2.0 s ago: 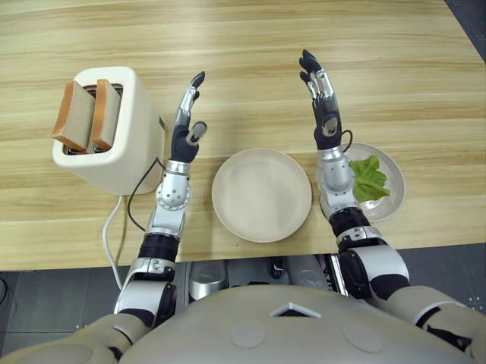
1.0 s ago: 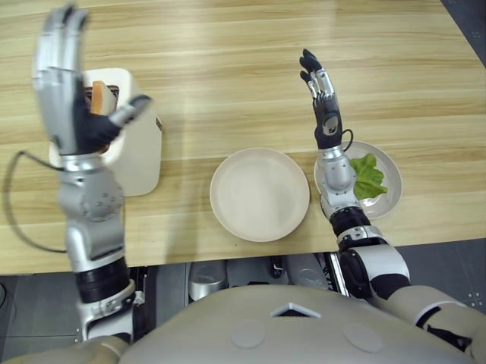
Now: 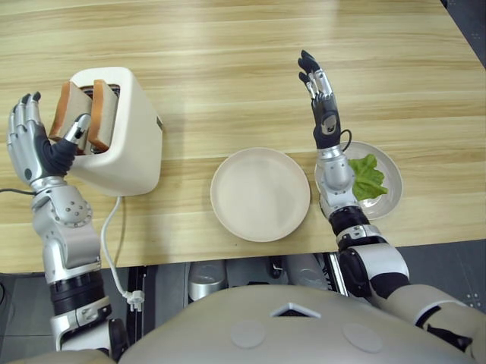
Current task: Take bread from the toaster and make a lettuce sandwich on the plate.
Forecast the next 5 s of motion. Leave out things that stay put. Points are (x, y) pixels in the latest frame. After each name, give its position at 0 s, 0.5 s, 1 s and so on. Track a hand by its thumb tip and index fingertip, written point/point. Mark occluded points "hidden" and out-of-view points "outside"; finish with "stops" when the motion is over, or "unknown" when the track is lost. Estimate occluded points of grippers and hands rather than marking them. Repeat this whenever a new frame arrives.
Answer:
slice of white bread: (79, 121) (79, 121) (80, 120) (113, 101) (193, 56) (260, 175) (254, 203) (248, 198) (245, 194) (242, 190) (241, 188)
round beige plate: (260, 195) (260, 195) (260, 195) (262, 195) (265, 195) (260, 195) (252, 194) (245, 190) (242, 186) (243, 182) (243, 180)
left robot hand: (87, 117)/(38, 94) (83, 119)/(35, 99) (81, 123)/(59, 116) (104, 99)/(87, 88) (169, 41)/(154, 17) (250, 158)/(247, 146) (248, 186)/(243, 174) (249, 174)/(245, 161) (251, 171)/(245, 155) (253, 174)/(246, 154) (254, 177)/(245, 154)
right robot hand: (330, 121)/(303, 51) (330, 122)/(303, 52) (327, 125)/(302, 54) (343, 134)/(330, 64) (385, 153)/(403, 87) (377, 183)/(394, 143) (370, 182)/(375, 162) (370, 180)/(375, 160) (371, 182)/(375, 162) (372, 185)/(373, 166) (372, 188)/(373, 168)

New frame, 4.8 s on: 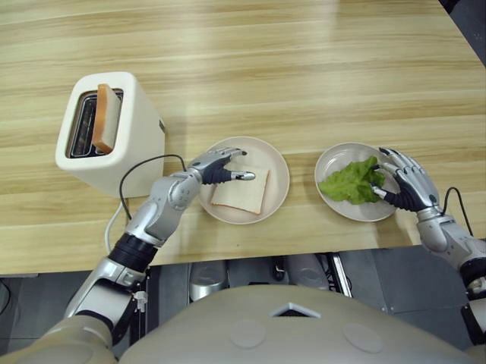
green lettuce leaf: (354, 182) (354, 182) (352, 183) (355, 185) (360, 139) (292, 127) (257, 171) (246, 182) (243, 186) (243, 185) (248, 186)
left robot hand: (254, 176)/(246, 153) (254, 177)/(245, 155) (254, 177)/(245, 155) (253, 177)/(244, 155) (252, 164)/(243, 140) (227, 97)/(216, 41) (142, 76)/(116, 13) (106, 85)/(67, 39) (107, 95)/(65, 62) (121, 106)/(81, 77) (122, 119)/(80, 95)
right robot hand: (372, 187)/(373, 168) (372, 190)/(374, 168) (368, 193)/(368, 177) (372, 191)/(372, 176) (378, 133)/(375, 122) (311, 124)/(306, 113) (272, 162)/(266, 152) (256, 167)/(252, 158) (248, 176)/(240, 160) (259, 178)/(241, 146) (274, 152)/(258, 112)

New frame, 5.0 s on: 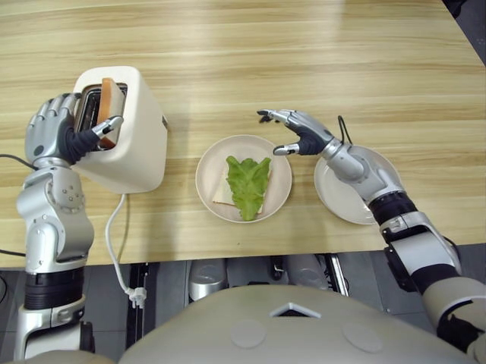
slice of white bread: (112, 118) (111, 120) (113, 120) (101, 105) (70, 51) (99, 57) (169, 111) (239, 164) (250, 181) stops
left robot hand: (122, 119)/(80, 95) (114, 122)/(91, 106) (115, 121)/(98, 108) (97, 92)/(83, 86) (52, 28)/(36, 27) (80, 32)/(66, 31) (159, 85)/(152, 81) (239, 138)/(237, 132) (253, 156)/(252, 150) stops
right robot hand: (274, 152)/(258, 112) (280, 147)/(265, 105) (285, 140)/(273, 96) (285, 138)/(274, 93) (288, 134)/(279, 88) (298, 135)/(288, 87) (312, 138)/(299, 89) (326, 141)/(310, 90) (322, 165)/(298, 110) (284, 230)/(249, 183) (263, 243)/(230, 203)

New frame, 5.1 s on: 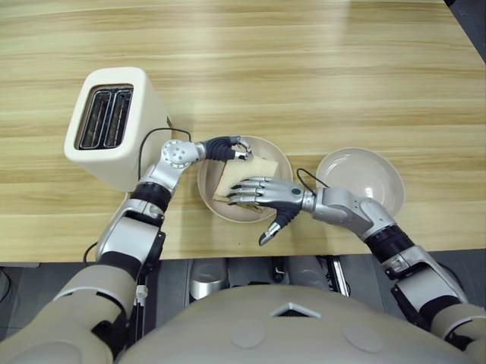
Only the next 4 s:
slice of white bread: (243, 189) (246, 192) (249, 191) (250, 190) (248, 190) (248, 165) (250, 125) (255, 109) (260, 107)
slice of white bread: (246, 181) (249, 184) (253, 181) (255, 179) (253, 179) (251, 156) (252, 116) (258, 100) (265, 98)
green lettuce leaf: (248, 188) (251, 190) (253, 188) (254, 187) (253, 188) (251, 164) (253, 124) (259, 108) (264, 105)
round beige plate: (245, 179) (248, 184) (251, 183) (252, 182) (250, 182) (248, 159) (250, 120) (256, 105) (263, 102)
left robot hand: (251, 156)/(250, 150) (236, 107)/(227, 75) (231, 96)/(226, 55) (222, 171)/(229, 149) (212, 231)/(221, 224) (218, 211)/(222, 206) (228, 166)/(231, 160) (228, 147)/(231, 143) (197, 114)/(209, 63)
right robot hand: (260, 243)/(229, 203) (263, 241)/(231, 206) (285, 224)/(244, 199) (298, 225)/(277, 216) (293, 238)/(286, 235) (286, 212)/(279, 207) (282, 167)/(278, 162) (286, 154)/(283, 149) (339, 123)/(314, 57)

